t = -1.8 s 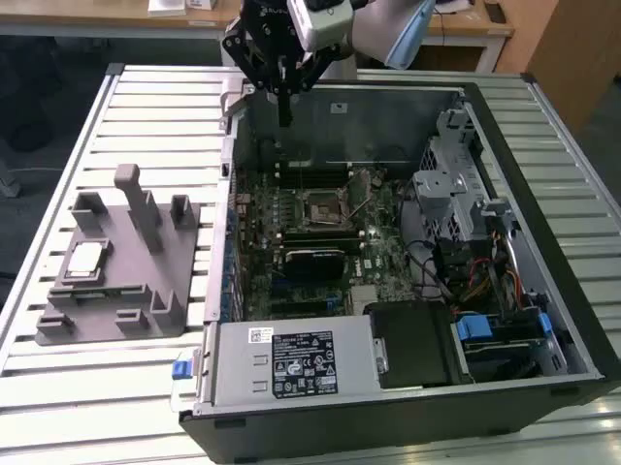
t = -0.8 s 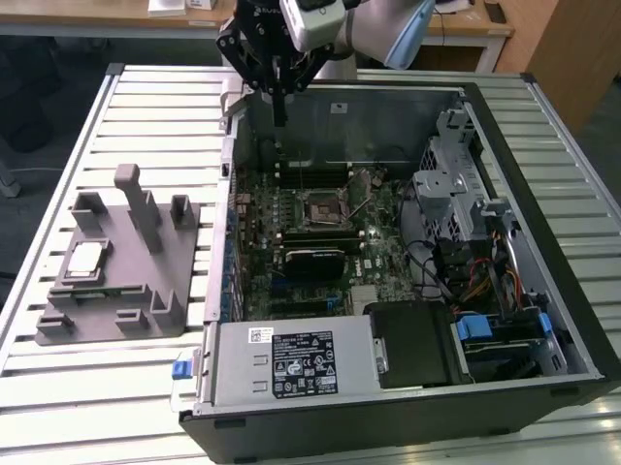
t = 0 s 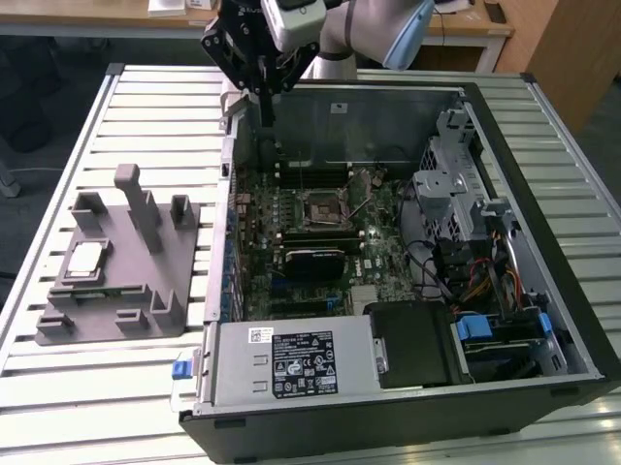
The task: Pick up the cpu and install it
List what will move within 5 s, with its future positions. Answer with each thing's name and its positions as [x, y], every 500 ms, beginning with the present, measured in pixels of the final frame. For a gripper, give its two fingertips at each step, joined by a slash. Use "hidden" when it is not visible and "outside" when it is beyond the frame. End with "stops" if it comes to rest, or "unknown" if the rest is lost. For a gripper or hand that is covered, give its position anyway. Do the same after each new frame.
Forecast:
black robot gripper: [265, 126]/[271, 126] [255, 127]/[261, 127] [246, 127]/[251, 127] [236, 127]/[242, 127] [227, 128]/[233, 128] [218, 128]/[225, 128] [211, 129]/[217, 129] [203, 129]/[210, 129] [195, 130]/[202, 130] [187, 130]/[193, 130] [178, 131]/[185, 131]

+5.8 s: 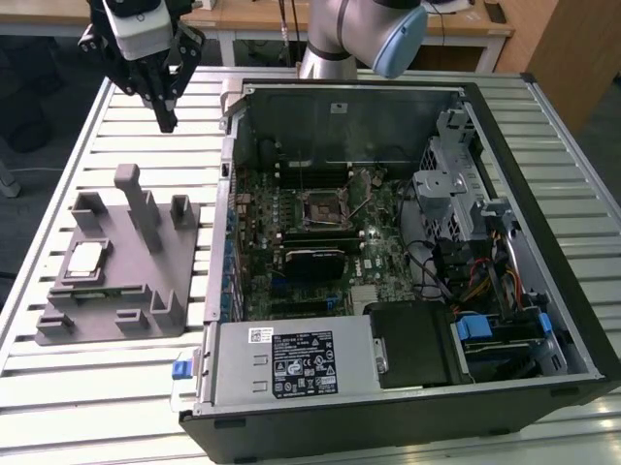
black robot gripper: [165, 132]/[172, 132] [153, 133]/[160, 133] [141, 134]/[148, 134] [129, 134]/[136, 134] [117, 135]/[123, 135] [106, 138]/[113, 138] [95, 141]/[102, 141] [83, 145]/[90, 145] [68, 146]/[74, 146] [51, 146]/[58, 146] [34, 146]/[41, 146]

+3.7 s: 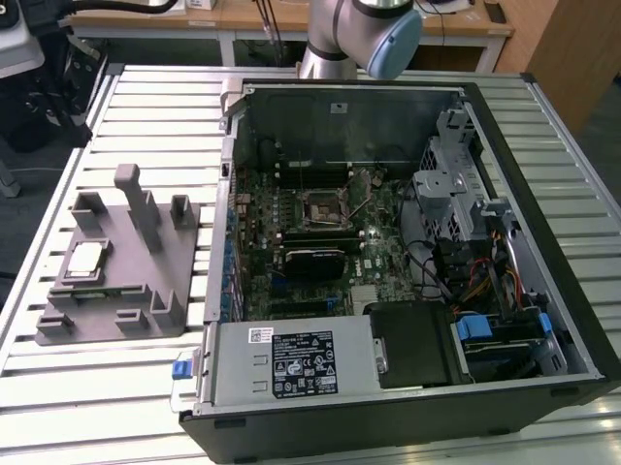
black robot gripper: [78, 146]/[84, 146] [61, 146]/[68, 146] [44, 146]/[51, 146] [28, 146]/[35, 146] [16, 146]/[23, 146] [7, 147]/[16, 147] [0, 148]/[12, 148] [0, 153]/[18, 153] [0, 158]/[25, 157] [0, 163]/[31, 161] [0, 168]/[37, 166]

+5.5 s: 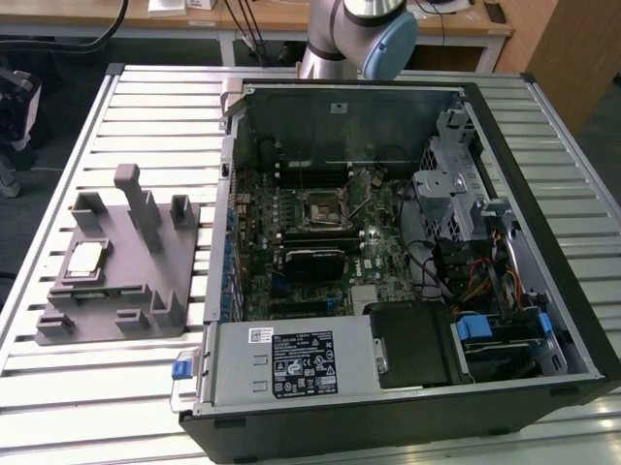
black robot gripper: [0, 174]/[41, 171] [0, 179]/[44, 176] [2, 184]/[49, 180] [6, 189]/[53, 185] [9, 194]/[57, 190] [13, 198]/[62, 195] [16, 203]/[66, 201] [20, 209]/[69, 207] [23, 215]/[73, 213] [26, 220]/[76, 218] [30, 225]/[79, 224]

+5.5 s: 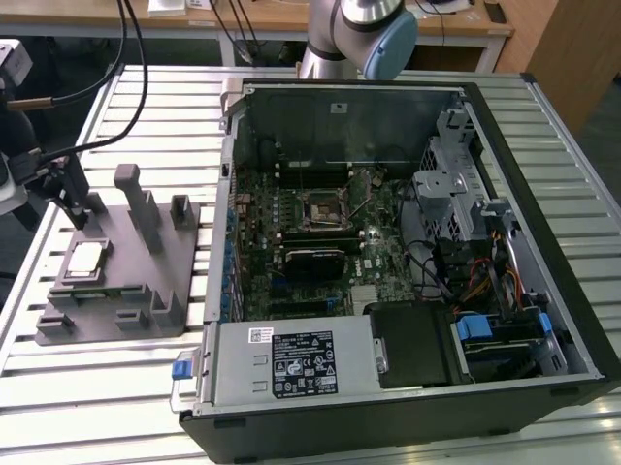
black robot gripper: [33, 230]/[82, 229] [37, 234]/[85, 233] [40, 238]/[88, 237] [44, 242]/[90, 241] [48, 247]/[93, 245] [51, 251]/[96, 249] [55, 255]/[100, 254] [58, 258]/[102, 257] [60, 261]/[103, 260] [62, 263]/[104, 261] [63, 265]/[105, 263]

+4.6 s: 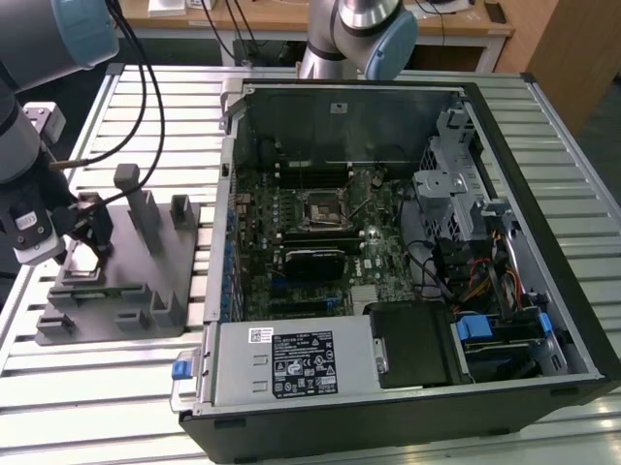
silver CPU chip: [85, 258] [85, 258] [85, 258] [85, 258] [85, 256] [84, 255] [83, 254] [82, 253] [78, 247] [73, 242] [69, 236]
black robot gripper: [62, 264]/[105, 262] [63, 265]/[105, 263] [65, 265]/[104, 264] [66, 265]/[102, 264] [66, 264]/[101, 263] [65, 263]/[100, 262] [65, 262]/[99, 261] [65, 261]/[98, 260] [61, 255]/[94, 253] [57, 249]/[91, 247] [52, 243]/[87, 241]

